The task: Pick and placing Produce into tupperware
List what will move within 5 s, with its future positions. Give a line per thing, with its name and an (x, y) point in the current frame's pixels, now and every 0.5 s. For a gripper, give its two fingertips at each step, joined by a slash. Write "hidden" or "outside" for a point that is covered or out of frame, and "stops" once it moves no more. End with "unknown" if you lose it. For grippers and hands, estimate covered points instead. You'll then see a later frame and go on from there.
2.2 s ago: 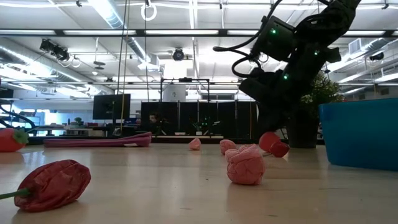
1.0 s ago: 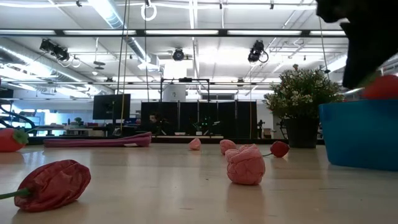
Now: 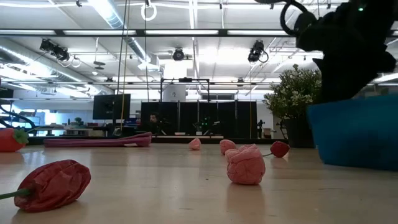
red plush strawberry: (11, 140) (11, 140) (11, 140) (11, 140) (11, 140) (11, 140) (11, 140) (11, 140) (30, 130) (123, 70) (233, 84)
robot's left gripper: outside outside (98, 44)/(97, 45) (51, 115)/(45, 117) (46, 124)/(34, 130) (41, 120)/(32, 127) (33, 129)/(25, 137) (32, 140)/(28, 144) (41, 137)/(41, 137) (143, 59)/(143, 59) outside
robot's right gripper: (322, 112)/(328, 112) (257, 38)/(264, 46) (237, 20)/(244, 27) (231, 31)/(237, 35) (226, 43)/(232, 45) (226, 45)/(231, 47) (225, 44)/(230, 46) (225, 44)/(230, 46) (226, 44)/(232, 46) (282, 29)/(285, 33) outside

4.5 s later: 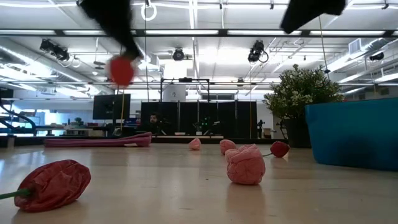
red plush strawberry: (123, 70) (233, 84) (343, 99) hidden hidden hidden hidden hidden hidden hidden hidden
pink fabric flower bud: (228, 147) (228, 147) (228, 147) (228, 147) (228, 147) (228, 147) (228, 147) (228, 147) (228, 148) (228, 148) (239, 141)
robot's left gripper: (143, 59)/(143, 59) outside (369, 56)/(369, 56) (379, 83)/(388, 79) (282, 34)/(286, 26) (188, 39)/(185, 34) (229, 98)/(220, 98) (233, 132)/(227, 138) (230, 137)/(225, 141) (230, 146)/(227, 151) (233, 146)/(232, 148)
robot's right gripper: (282, 29)/(285, 33) outside outside outside outside outside outside outside outside outside outside

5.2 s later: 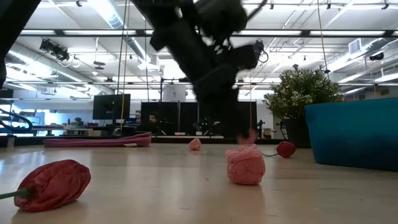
pink fabric flower bud: (247, 137) (299, 57) hidden hidden hidden hidden hidden hidden hidden hidden hidden
small pink fabric flower bud: (195, 144) (195, 144) (195, 144) (195, 144) (195, 144) (196, 144) (198, 144) (226, 123) (271, 88) (303, 86) (331, 93)
robot's left gripper: (249, 135)/(249, 135) (298, 56)/(300, 56) (345, 83)/(350, 82) (331, 94)/(349, 94) (216, 112)/(218, 116) (191, 138)/(191, 144) (196, 140)/(197, 145) (201, 141)/(201, 142) (253, 105)/(253, 105) (330, 43)/(330, 43) (327, 88)/(328, 88)
robot's right gripper: outside outside outside outside outside outside outside outside outside outside (289, 5)/(292, 8)

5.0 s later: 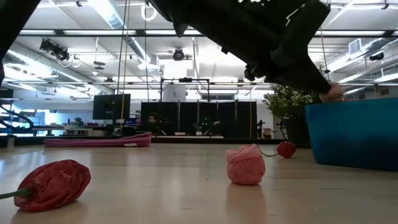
robot's left gripper: (327, 88)/(328, 88) (320, 93)/(331, 92) (219, 66)/(220, 65) (134, 3)/(135, 1) outside outside outside stops
robot's right gripper: (289, 5)/(292, 8) (285, 10)/(289, 12) (288, 12)/(292, 16) (287, 4)/(287, 14) (266, 46)/(269, 55) (271, 118)/(275, 123) (264, 128)/(273, 134) (272, 134)/(281, 139) (286, 148)/(293, 149) (283, 155)/(288, 155) (280, 153)/(285, 154)

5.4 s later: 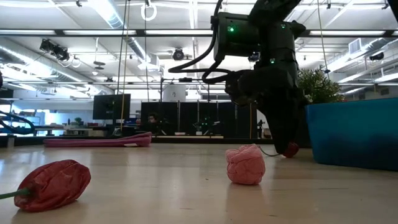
red rose bud with stem: (289, 149) (309, 122) (329, 94) hidden hidden hidden hidden hidden hidden hidden hidden
crinkled pink fabric rose: (246, 165) (246, 165) (246, 165) (246, 165) (246, 165) (246, 165) (246, 165) (246, 165) (213, 166) (166, 168) (169, 166)
robot's right gripper: (280, 153)/(284, 154) (289, 135)/(289, 136) (308, 92)/(310, 94) (329, 93)/(330, 95) (329, 92)/(332, 96) (278, 65)/(284, 78) (256, 110)/(258, 125) (255, 123)/(243, 136) (255, 153)/(238, 154) (216, 107)/(203, 121) (167, 76)/(164, 90)

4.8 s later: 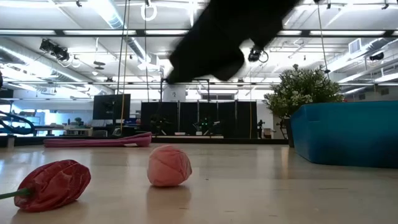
crinkled pink fabric rose: (169, 166) (169, 166) (168, 167) (166, 169) (161, 162) (234, 92) (314, 81) hidden hidden hidden hidden
robot's left gripper: (131, 1)/(131, 0) (131, 1)/(132, 0) (132, 1)/(132, 1) (132, 1)/(132, 1) (132, 1)/(132, 1) (132, 1)/(132, 1) (131, 1)/(131, 1) (131, 1)/(132, 1) (131, 1)/(132, 1) (128, 11)/(128, 11) (50, 62)/(48, 59)
robot's right gripper: (173, 59)/(168, 80) (151, 118)/(150, 124) (158, 150)/(157, 154) (162, 159)/(160, 161) (166, 167)/(165, 167) (226, 82)/(226, 84) (336, 65)/(336, 66) (351, 127)/(351, 123) (328, 130)/(328, 126) (278, 45)/(283, 55) (277, 0)/(278, 13)

